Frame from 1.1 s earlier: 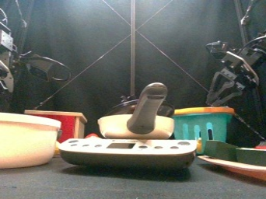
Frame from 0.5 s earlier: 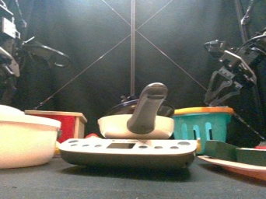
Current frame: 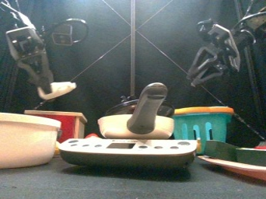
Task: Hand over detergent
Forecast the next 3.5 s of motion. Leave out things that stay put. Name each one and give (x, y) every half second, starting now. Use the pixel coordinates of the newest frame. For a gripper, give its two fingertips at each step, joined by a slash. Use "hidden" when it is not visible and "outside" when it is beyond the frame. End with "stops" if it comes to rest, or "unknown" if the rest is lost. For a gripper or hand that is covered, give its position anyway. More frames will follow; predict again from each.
white detergent bottle: (57, 90) (89, 85) (121, 79) (138, 78) (137, 81) (135, 84) (137, 83) (138, 85)
left gripper: (48, 93)/(49, 86) (84, 88)/(82, 86) (120, 82)/(114, 85) (140, 81)/(132, 87) (139, 85)/(131, 91) (139, 88)/(130, 94) stops
right gripper: (188, 78)/(193, 85) (173, 73)/(180, 84) (159, 69)/(168, 83) (149, 66)/(158, 82) (144, 65)/(154, 81) (139, 65)/(149, 82) (135, 70)/(144, 88) (136, 75)/(144, 86)

